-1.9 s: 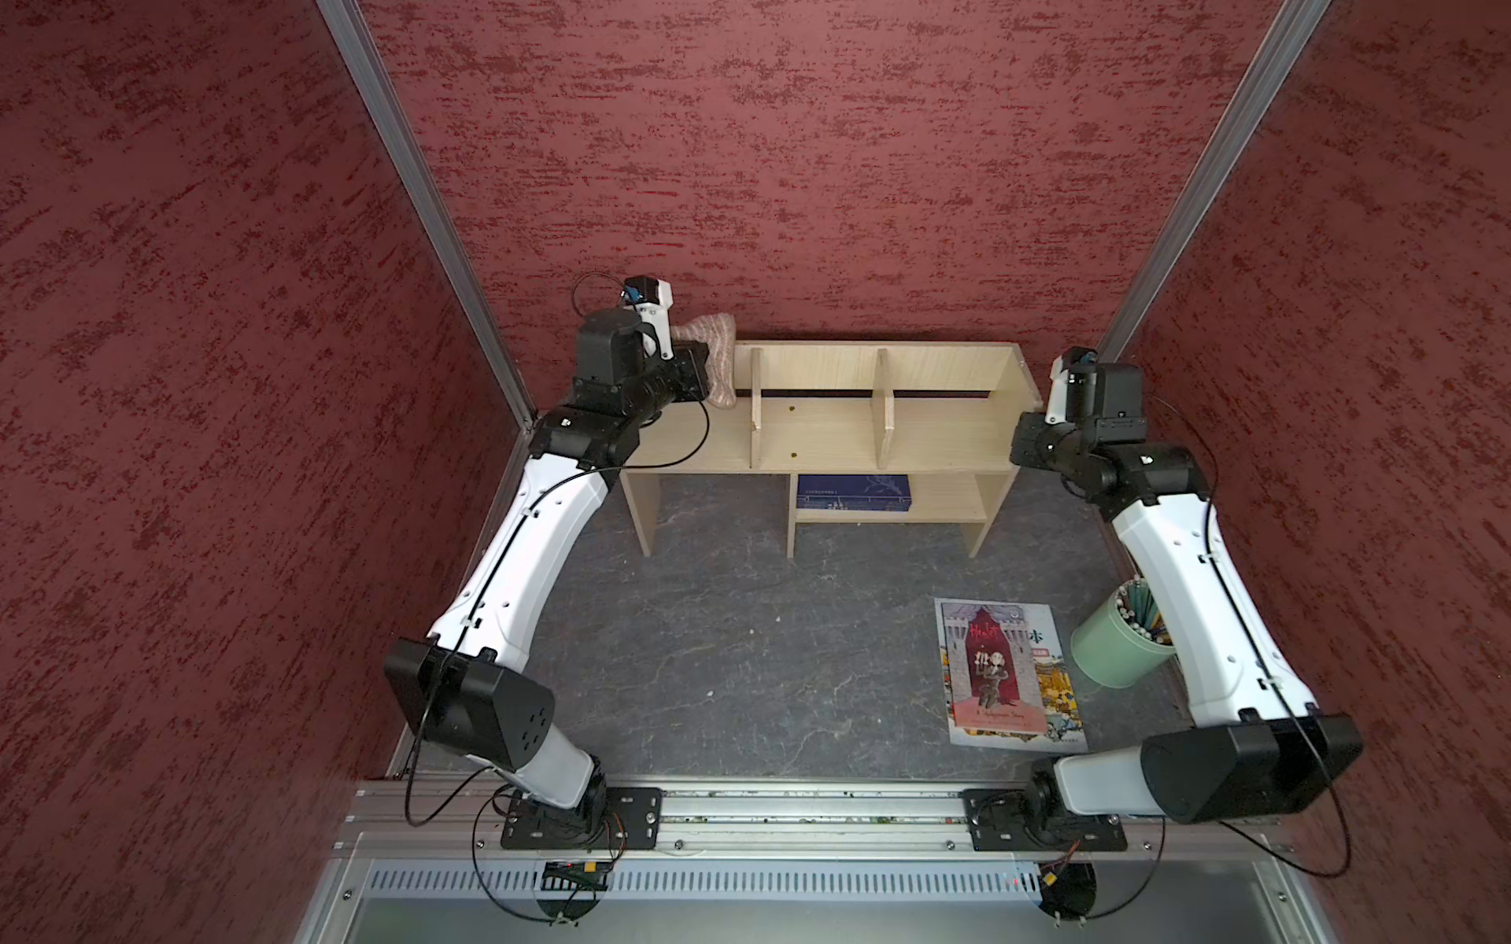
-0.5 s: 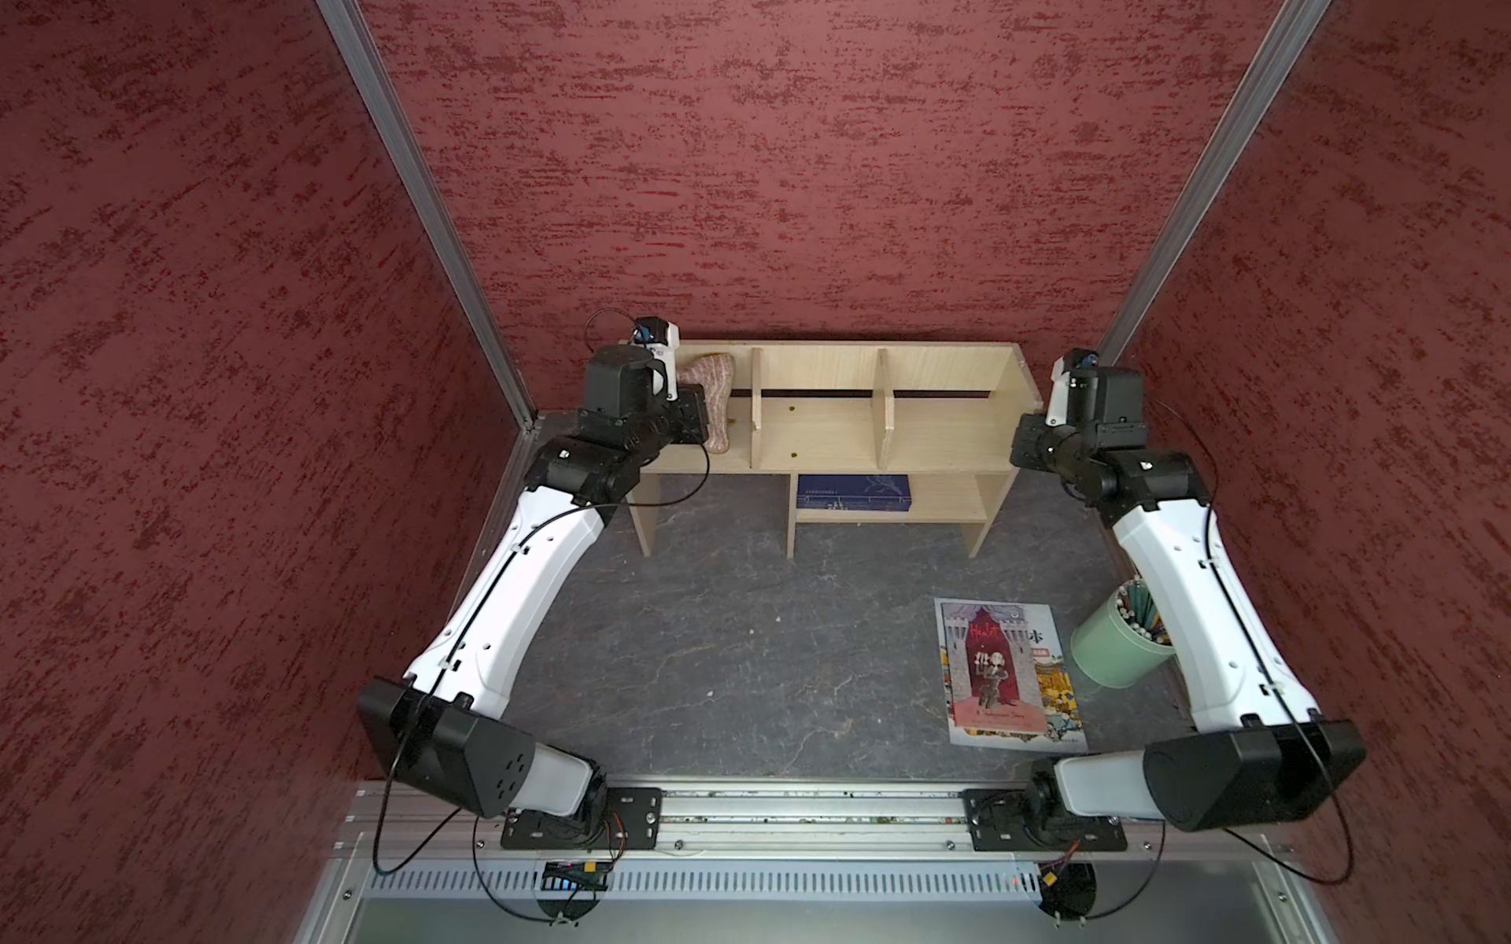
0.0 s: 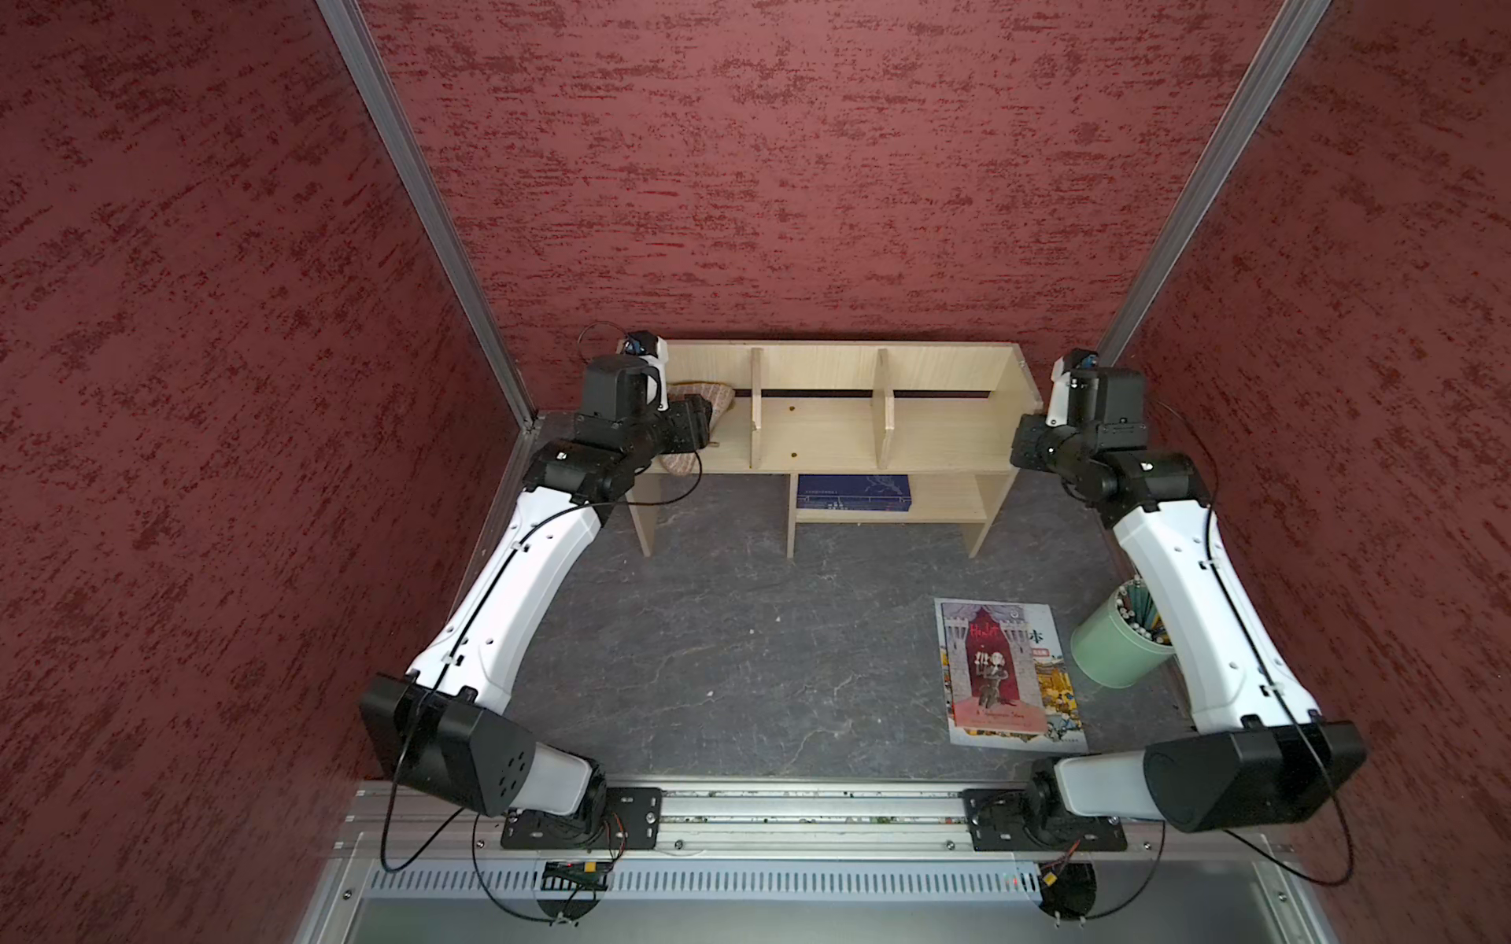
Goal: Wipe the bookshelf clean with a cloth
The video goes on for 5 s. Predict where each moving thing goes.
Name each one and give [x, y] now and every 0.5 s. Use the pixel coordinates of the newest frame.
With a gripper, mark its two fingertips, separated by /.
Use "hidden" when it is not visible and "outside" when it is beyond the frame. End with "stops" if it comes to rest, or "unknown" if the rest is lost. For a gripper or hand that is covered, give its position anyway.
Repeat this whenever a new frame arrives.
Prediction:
striped pink cloth: [699, 418] [704, 414] [699, 392] [614, 347] [674, 366] [753, 366] [773, 359] [696, 353] [651, 364] [719, 361] [774, 374]
robot's left gripper: [668, 409]/[709, 407] [682, 404]/[713, 401] [703, 368]/[705, 368] [597, 343]/[599, 343] [676, 357]/[677, 357] [766, 363]/[768, 364] [762, 386]/[764, 387] [674, 344]/[676, 344] [610, 383]/[612, 382] [714, 353]/[716, 353] [788, 407]/[790, 407]

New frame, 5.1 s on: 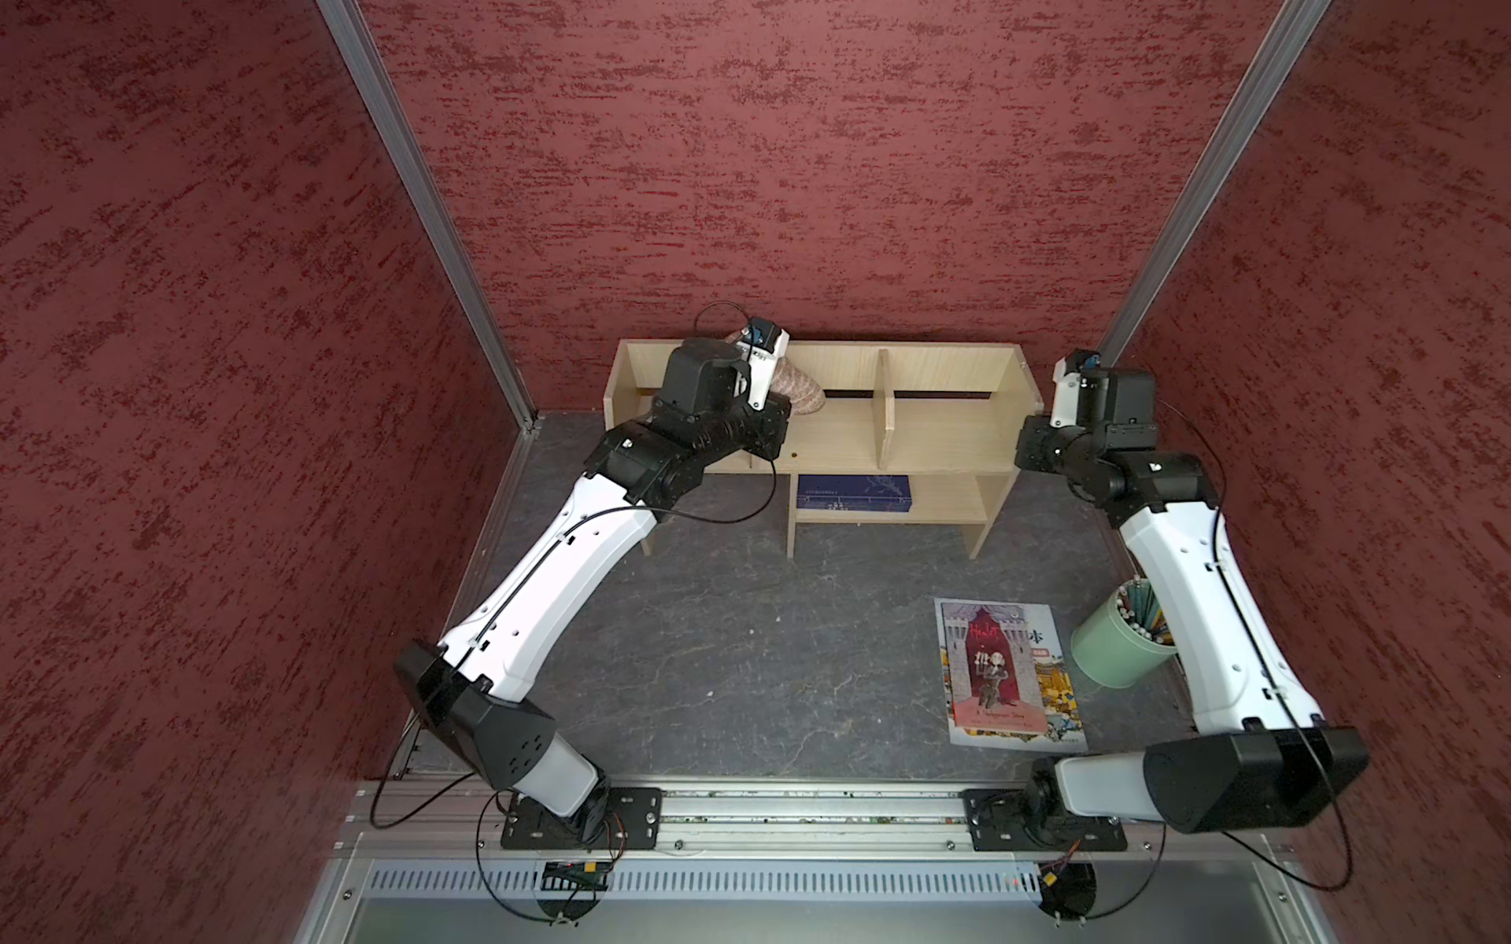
striped pink cloth: [784, 380] [806, 386] [822, 399] [817, 404] [841, 381] [878, 356] [882, 365] [860, 365] [944, 366] [980, 376] [937, 369]
robot's left gripper: [784, 400]/[786, 401] [805, 387]/[806, 388] [821, 399]/[822, 400] [816, 404]/[817, 405] [755, 375]/[788, 388] [587, 397]/[627, 382] [610, 401]/[642, 394] [615, 396]/[626, 395] stops
robot's right gripper: [1024, 432]/[1036, 433] [984, 384]/[1039, 382] [866, 414]/[894, 395] [847, 403]/[870, 393] [860, 373]/[861, 373] [918, 346]/[920, 346] [906, 339]/[908, 339] [858, 338]/[860, 338] [964, 348]/[966, 349] [1035, 353]/[1037, 353] [920, 351]/[922, 351]

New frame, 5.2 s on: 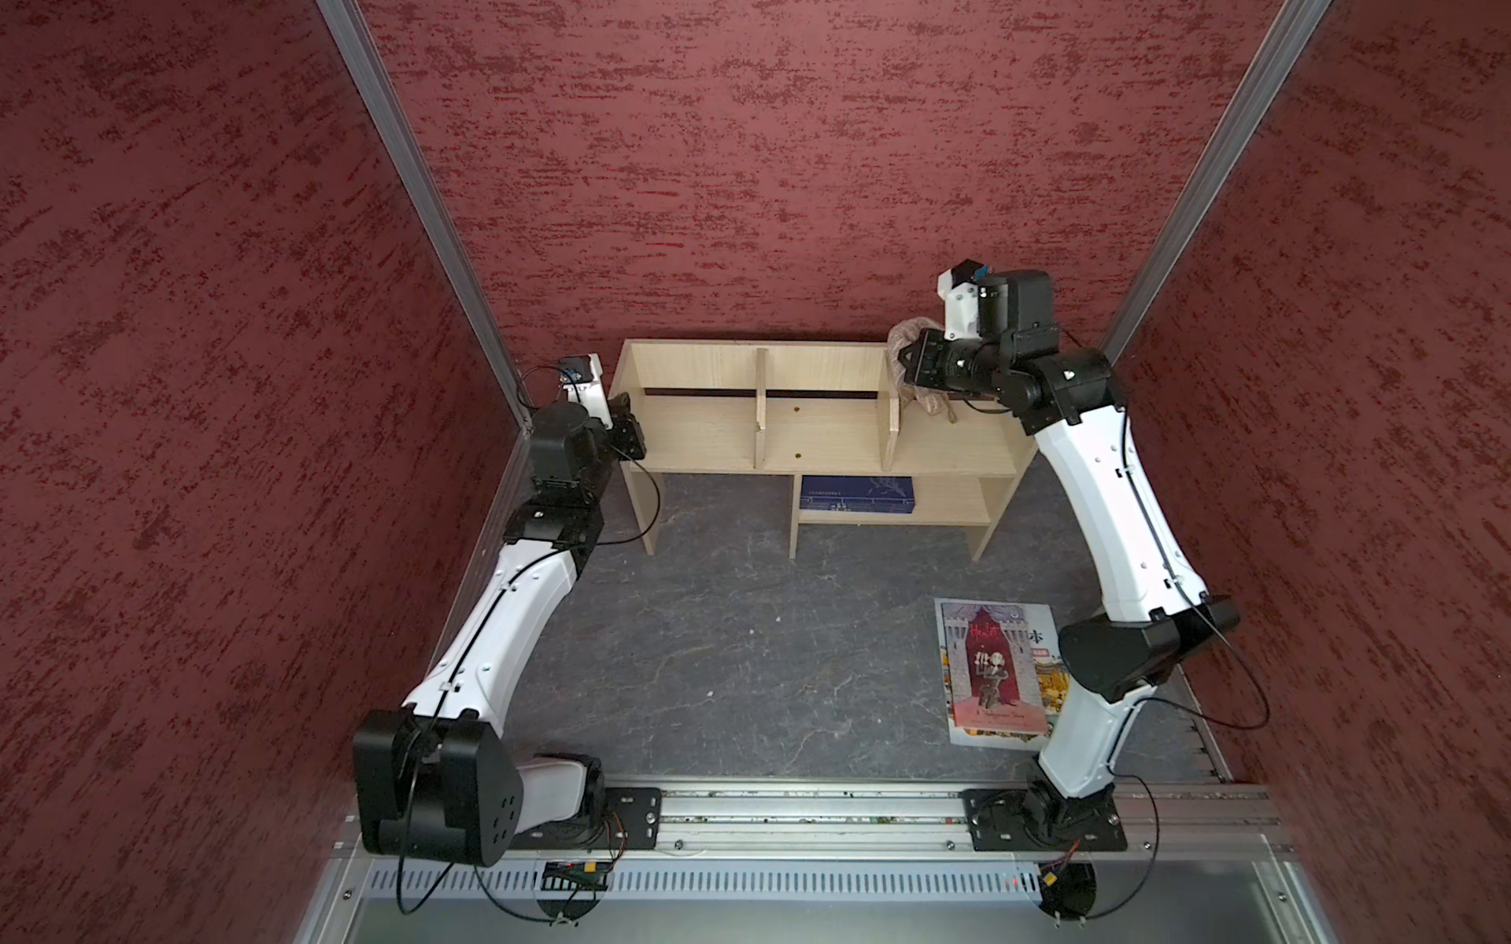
striped pink cloth: [921, 363] [923, 361] [965, 387] [982, 429] [932, 451] [931, 436] [942, 438] [965, 402] [937, 390] [973, 396] [966, 431]
robot's right gripper: [902, 354]/[904, 354] [902, 327]/[904, 327] [1033, 359]/[1035, 359] [1039, 419]/[1041, 420] [938, 437]/[940, 438] [931, 394]/[933, 394] [945, 428]/[948, 428] [993, 369]/[995, 369] [932, 341]/[934, 341] [1046, 359]/[1049, 359] [1013, 439]/[1015, 439]

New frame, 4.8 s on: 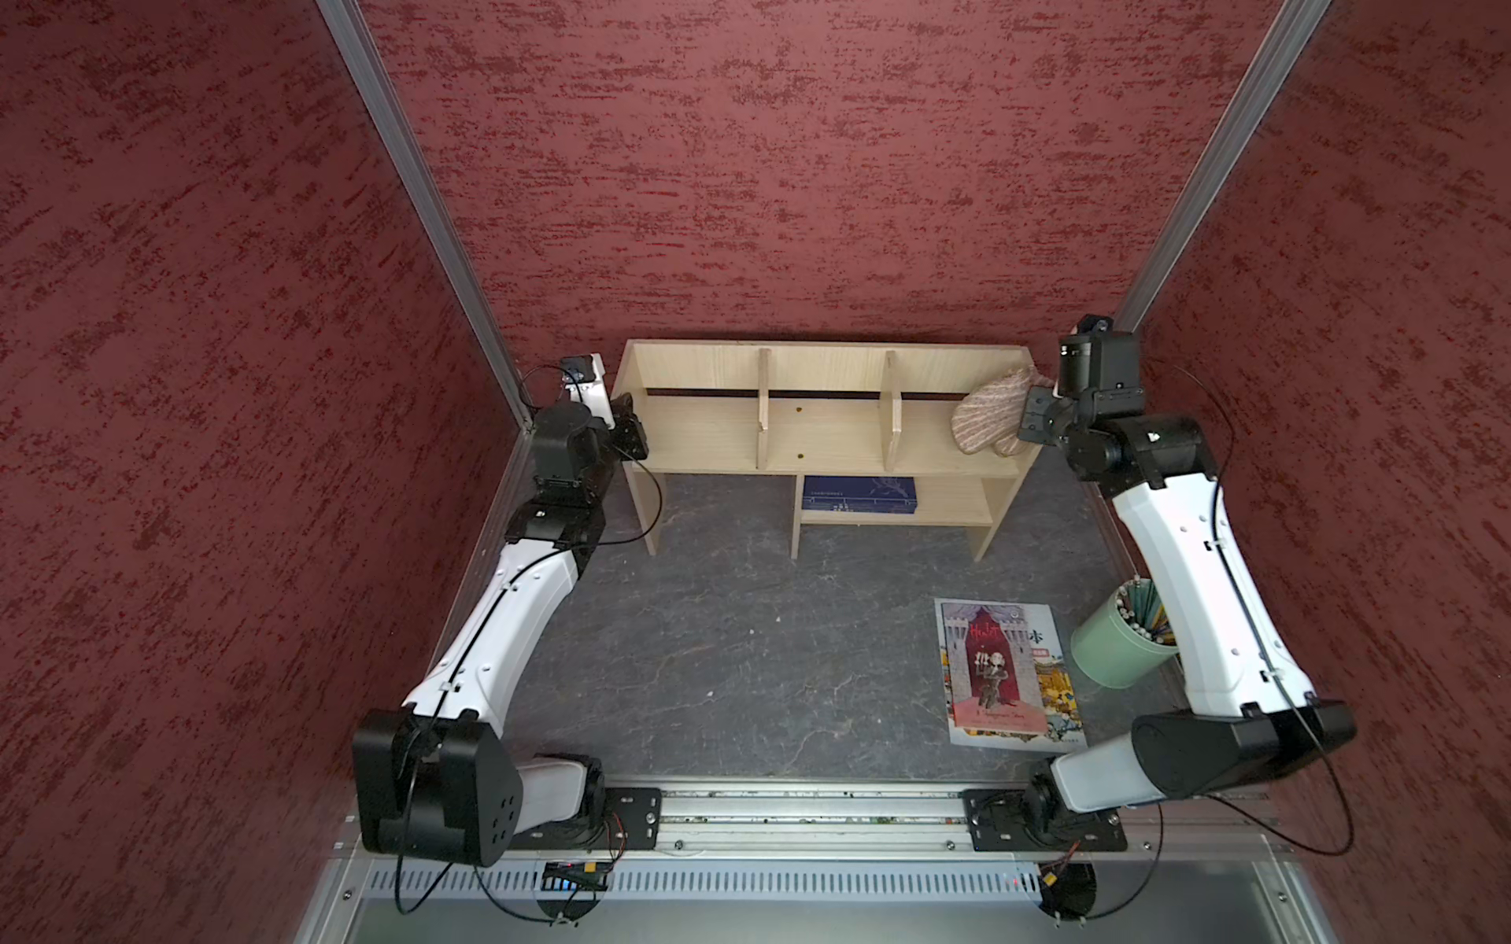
striped pink cloth: [994, 413] [923, 458] [923, 439] [937, 453] [906, 537] [823, 627] [793, 642] stops
robot's left gripper: [621, 398]/[631, 398] [621, 398]/[631, 398] [621, 398]/[631, 397] [621, 398]/[632, 397] [611, 412]/[657, 403] [564, 440]/[627, 420] [582, 539]/[642, 518] [529, 517]/[590, 490] [533, 546]/[589, 522] [574, 531]/[630, 520] [577, 531]/[633, 523]
robot's right gripper: [1051, 406]/[1053, 406] [959, 461]/[962, 461] [937, 405]/[939, 405] [976, 436]/[978, 436] [961, 496]/[964, 495] [837, 602]/[838, 602] [790, 617]/[843, 608] [973, 513]/[1041, 534] [1040, 528]/[1103, 556] [989, 534]/[1046, 545] [965, 524]/[1020, 527]

